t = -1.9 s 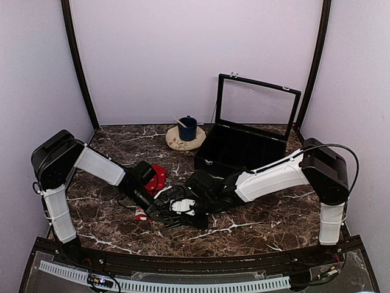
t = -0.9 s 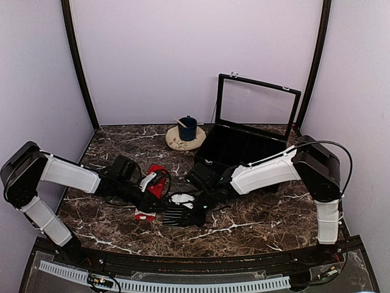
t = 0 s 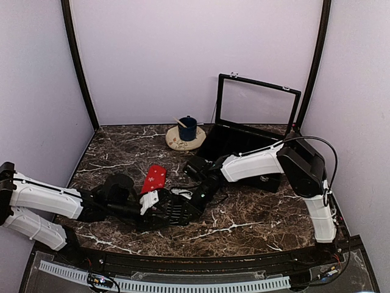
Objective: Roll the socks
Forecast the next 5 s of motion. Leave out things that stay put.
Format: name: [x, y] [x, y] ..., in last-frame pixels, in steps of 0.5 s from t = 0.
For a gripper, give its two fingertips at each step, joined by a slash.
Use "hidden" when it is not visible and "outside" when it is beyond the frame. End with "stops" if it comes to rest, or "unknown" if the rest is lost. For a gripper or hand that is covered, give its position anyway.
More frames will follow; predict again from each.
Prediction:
robot's left gripper: [167, 213]/[169, 223] [169, 218]/[170, 230] [174, 218]/[174, 228] [176, 224]/[176, 227] [179, 224]/[179, 226] [180, 222]/[180, 223] [179, 220]/[179, 221] stops
robot's right gripper: [181, 223]/[181, 223] [184, 225]/[184, 224] [185, 225]/[185, 225] [186, 226]/[186, 225] [187, 225]/[188, 224] [196, 217]/[199, 216] [199, 211]/[202, 209] [203, 205]/[207, 201] [196, 213]/[199, 205] [191, 214]/[194, 203] [186, 219]/[188, 207]

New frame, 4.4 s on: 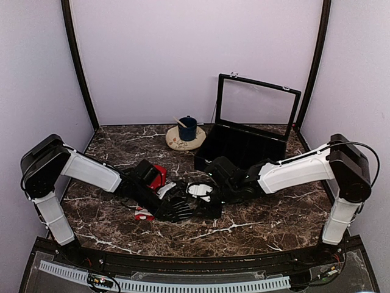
robot's left gripper: [176, 218]/[177, 219] [176, 219]/[177, 219] [176, 221]/[176, 221] [174, 221]/[175, 221] [174, 221]/[175, 221] [174, 220]/[175, 221] [167, 212]/[171, 213] [164, 204]/[168, 207] [170, 211]/[173, 219] [172, 215]/[174, 225] [178, 219]/[179, 225]
robot's right gripper: [193, 215]/[196, 204] [187, 218]/[189, 207] [182, 216]/[184, 208] [182, 218]/[184, 210] [185, 222]/[186, 215] [186, 221]/[186, 221] [186, 223]/[186, 222] [186, 222]/[186, 222] [187, 221]/[187, 221] [188, 223]/[189, 223] [190, 223]/[191, 223]

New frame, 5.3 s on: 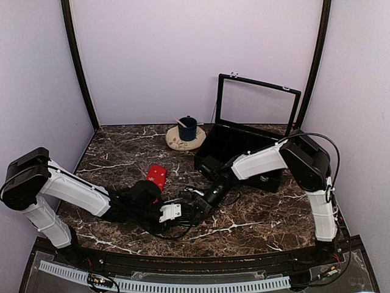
robot's left gripper: [179, 222]/[179, 224] [183, 226]/[183, 228] [180, 222]/[180, 223] [179, 220]/[180, 221] [179, 220]/[180, 220] [177, 219]/[177, 219] [175, 220]/[176, 220] [174, 219]/[174, 219] [173, 220]/[174, 220] [172, 218]/[173, 218] [169, 212]/[171, 214]
robot's right gripper: [191, 223]/[192, 223] [191, 220]/[194, 220] [191, 219]/[195, 219] [196, 211]/[200, 210] [206, 206]/[210, 202] [195, 220]/[197, 211] [188, 219]/[189, 209] [184, 222]/[185, 212] [185, 223]/[185, 219] [184, 222]/[184, 221] [186, 223]/[187, 222]

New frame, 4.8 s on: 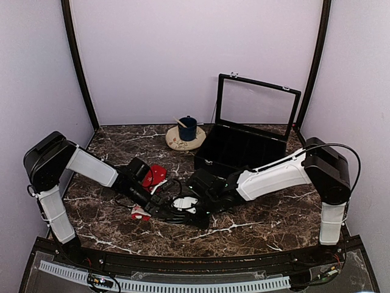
robot's left gripper: [170, 216]/[172, 216] [166, 207]/[169, 209] [174, 213]/[176, 220] [178, 217]/[180, 227] [181, 217]/[182, 227] [182, 223]/[182, 226] stops
robot's right gripper: [185, 223]/[185, 221] [189, 225]/[189, 224] [190, 224]/[190, 223] [191, 224]/[192, 223] [193, 225]/[193, 225] [192, 224]/[192, 224] [193, 225]/[195, 223] [197, 223]/[199, 221] [202, 217]/[204, 216] [204, 209]/[207, 205] [197, 218]/[200, 210]

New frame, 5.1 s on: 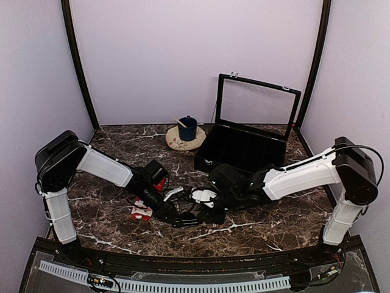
robot's left gripper: [181, 224]/[181, 225] [181, 225]/[181, 226] [181, 226]/[181, 226] [181, 226]/[181, 226] [181, 226]/[181, 226] [179, 225]/[181, 226] [175, 218]/[178, 221] [168, 207]/[172, 211] [171, 208]/[174, 215] [178, 217]/[179, 228] [186, 222]/[185, 234]
robot's right gripper: [197, 219]/[200, 211] [192, 225]/[193, 216] [191, 228]/[192, 219] [191, 228]/[192, 223] [191, 227]/[191, 226] [191, 228]/[191, 227] [191, 227]/[191, 227] [192, 228]/[192, 227] [194, 228]/[194, 227] [197, 228]/[198, 228] [199, 231]/[200, 231]

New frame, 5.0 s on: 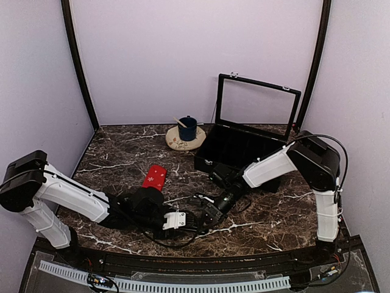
robot's left gripper: [185, 222]/[185, 234] [188, 222]/[187, 233] [189, 227]/[188, 235] [193, 230]/[192, 232] [194, 230]/[194, 232] [191, 232]/[191, 233] [190, 231]/[190, 232] stops
robot's right gripper: [199, 231]/[200, 231] [201, 233]/[202, 233] [200, 232]/[201, 232] [202, 232]/[202, 232] [201, 228]/[204, 229] [206, 222]/[208, 223] [213, 212]/[216, 212] [216, 216]/[220, 211] [205, 231]/[208, 221] [198, 237]/[200, 226] [197, 237]/[198, 227]

